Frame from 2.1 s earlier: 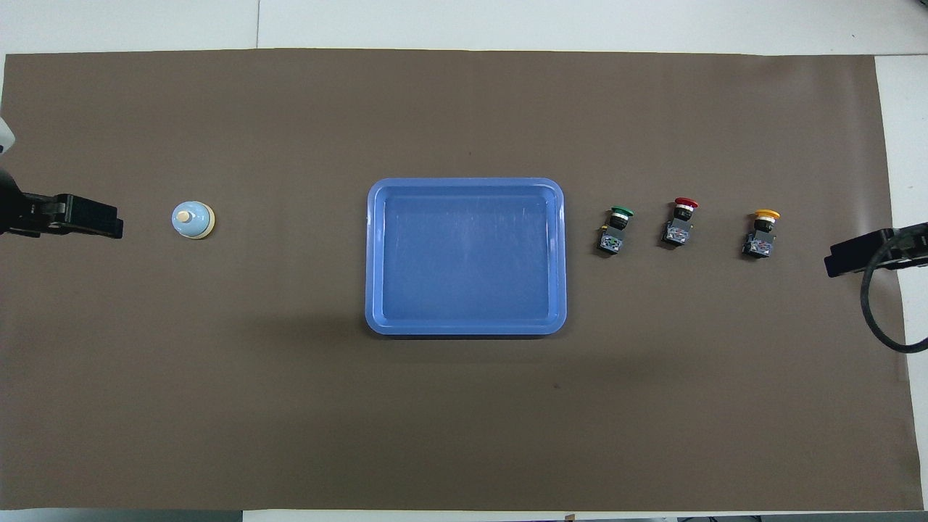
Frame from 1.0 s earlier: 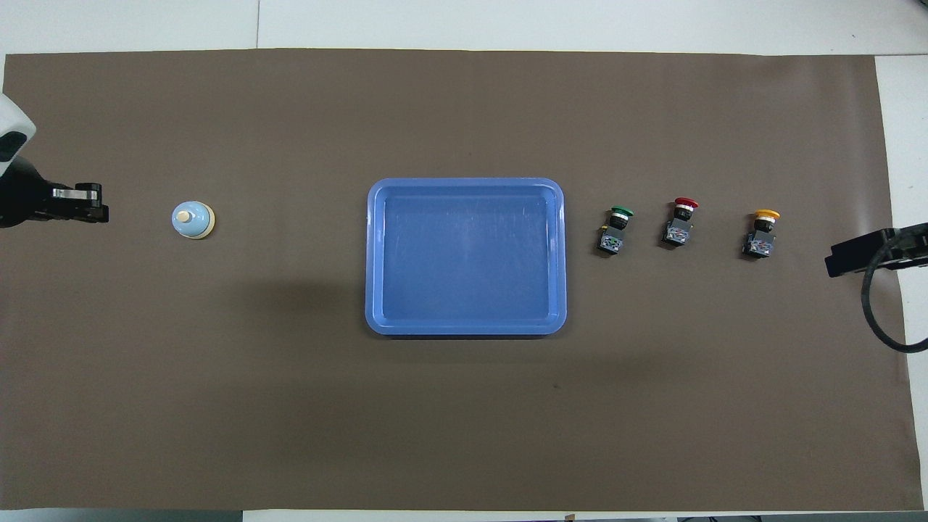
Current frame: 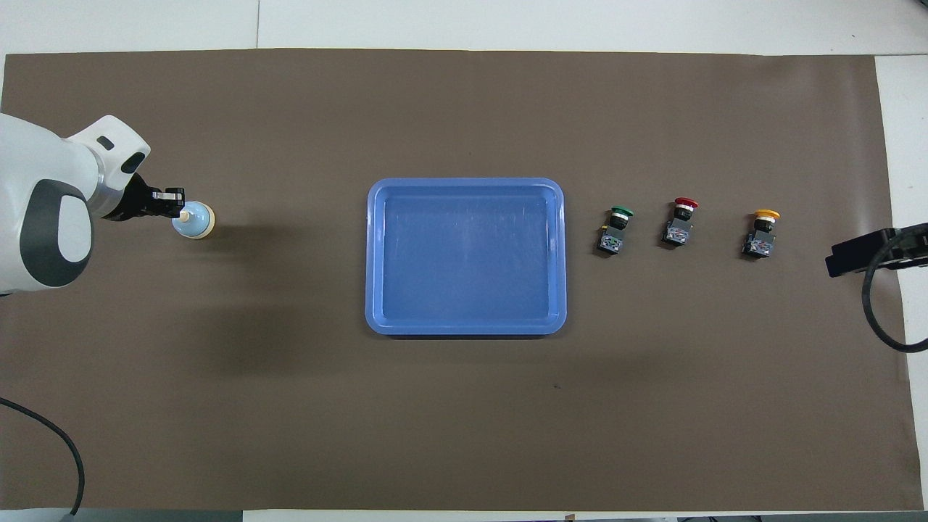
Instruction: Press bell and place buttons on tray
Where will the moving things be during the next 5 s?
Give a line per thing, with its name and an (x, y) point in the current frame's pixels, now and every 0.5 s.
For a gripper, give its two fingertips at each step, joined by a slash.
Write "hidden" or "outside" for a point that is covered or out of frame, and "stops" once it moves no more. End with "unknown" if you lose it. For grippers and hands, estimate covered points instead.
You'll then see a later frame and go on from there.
robot's left gripper: (172, 206)/(172, 206) (174, 210)/(174, 210) (173, 210)/(173, 210) (89, 190)/(88, 190) (72, 236)/(10, 243) (87, 241)/(13, 248) (95, 251)/(21, 257) stops
robot's right gripper: (920, 256)/(836, 265) (920, 256)/(836, 265) (920, 256)/(836, 265) (890, 245)/(807, 252) (776, 245)/(704, 244) (672, 226)/(615, 216) (642, 226)/(591, 214) (641, 234)/(592, 221) (637, 240)/(590, 227) (624, 240)/(600, 234) (621, 238)/(600, 232)

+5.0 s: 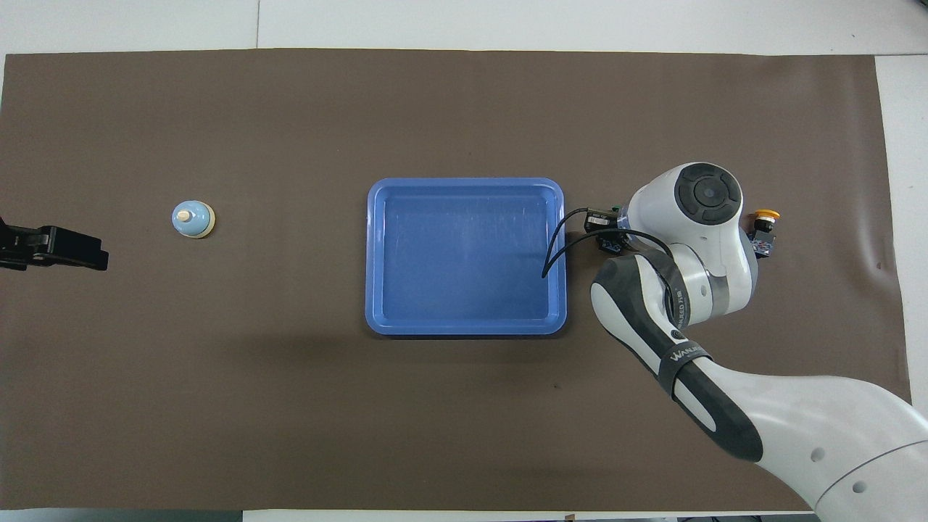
green push button: (613, 232) (548, 232) (509, 249) stops
robot's right gripper: (621, 237)/(600, 232) (560, 231)/(537, 227) (523, 253)/(501, 250) (519, 263)/(498, 260) (530, 263)/(494, 257) (587, 233)/(533, 217) (690, 218)/(636, 199) (712, 225)/(662, 206) (702, 229)/(655, 210) (693, 232)/(657, 218) (685, 229)/(664, 221)

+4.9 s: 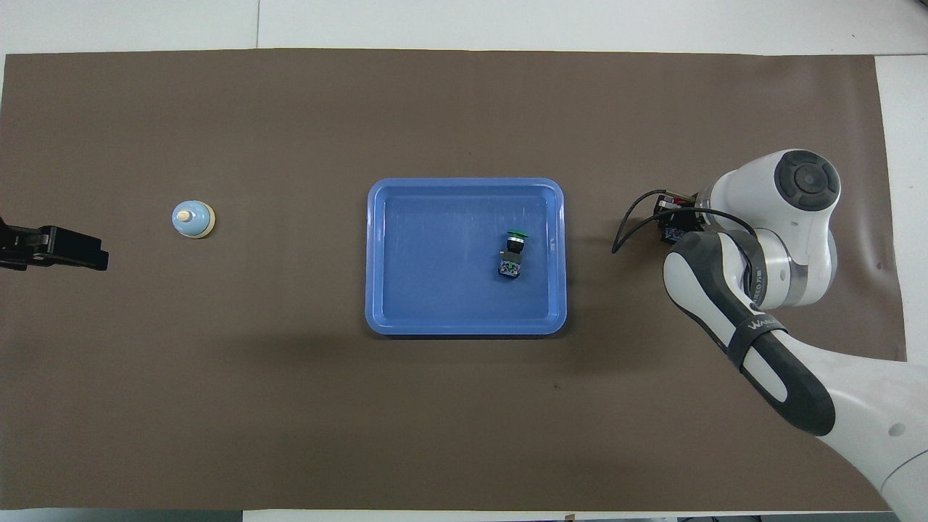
red push button: (679, 222) (665, 213) (577, 207) (495, 230) (467, 245) (471, 251) stops
robot's right gripper: (685, 229)/(664, 222) (674, 222)/(653, 215) (579, 221)/(555, 214) (504, 242)/(480, 236) (476, 249)/(454, 243) (482, 258)/(461, 252) (499, 258)/(451, 240) (597, 224)/(543, 199) (736, 208)/(678, 190) (782, 229)/(729, 211) (785, 238)/(735, 219)

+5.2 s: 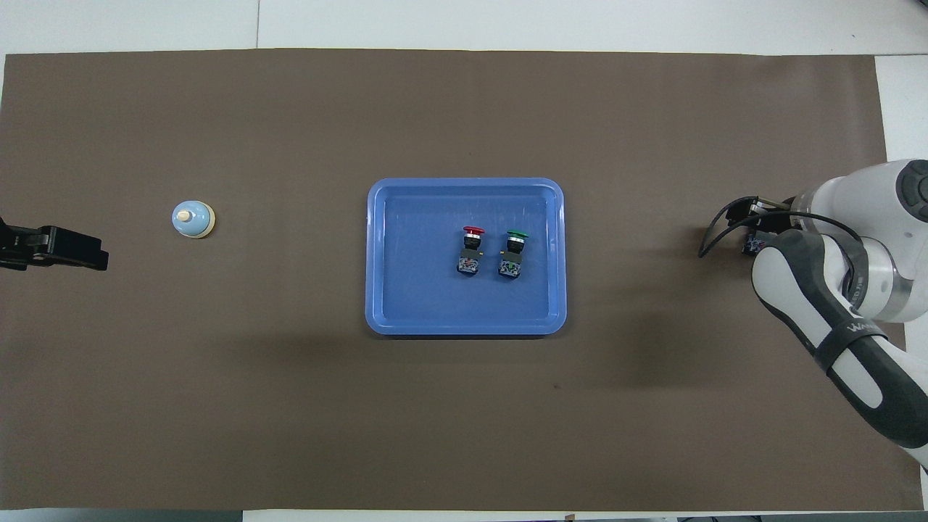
yellow push button: (761, 233) (760, 233) (759, 232) (748, 228) (675, 210) (545, 216) hidden hidden hidden (428, 260) (428, 260)
robot's right gripper: (784, 239)/(734, 221) (782, 244)/(734, 226) (765, 240)/(744, 232) (759, 239)/(738, 232) (684, 215)/(660, 207) (555, 222)/(531, 212) (459, 250)/(436, 241) (434, 266)/(413, 259) (442, 269)/(419, 262) (462, 268)/(413, 251) (541, 218)/(488, 190)

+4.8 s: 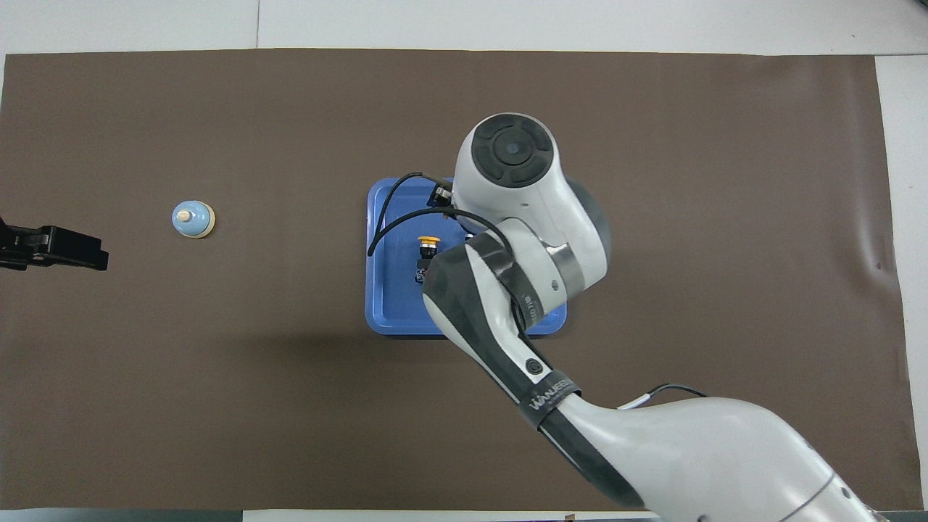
robot's left gripper: (94, 257)/(20, 259) (94, 257)/(20, 259) (94, 257)/(20, 259) (94, 257)/(20, 259) (93, 257)/(19, 259) (95, 257)/(20, 258) (93, 254)/(18, 255) (87, 245)/(33, 246) (85, 237)/(85, 237) (142, 206)/(142, 206) (161, 196)/(160, 196)
robot's right gripper: (501, 239)/(450, 214) (613, 199)/(555, 173) (736, 189)/(668, 179) (889, 203)/(810, 205) outside/(863, 233) outside/(843, 227) outside/(846, 229) outside/(843, 237) stops

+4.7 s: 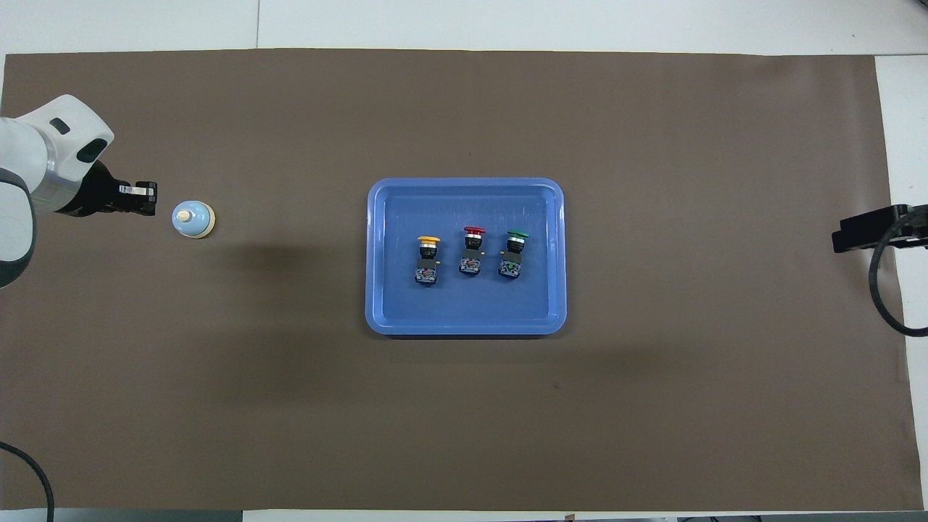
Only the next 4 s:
robot's left gripper: (154, 200)/(153, 200) (162, 197)/(161, 197) (168, 198)/(168, 198) (177, 202)/(177, 202) (171, 202)/(171, 202) (106, 200)/(97, 201) (82, 230)/(16, 236) (73, 255)/outside (90, 266)/(14, 269)

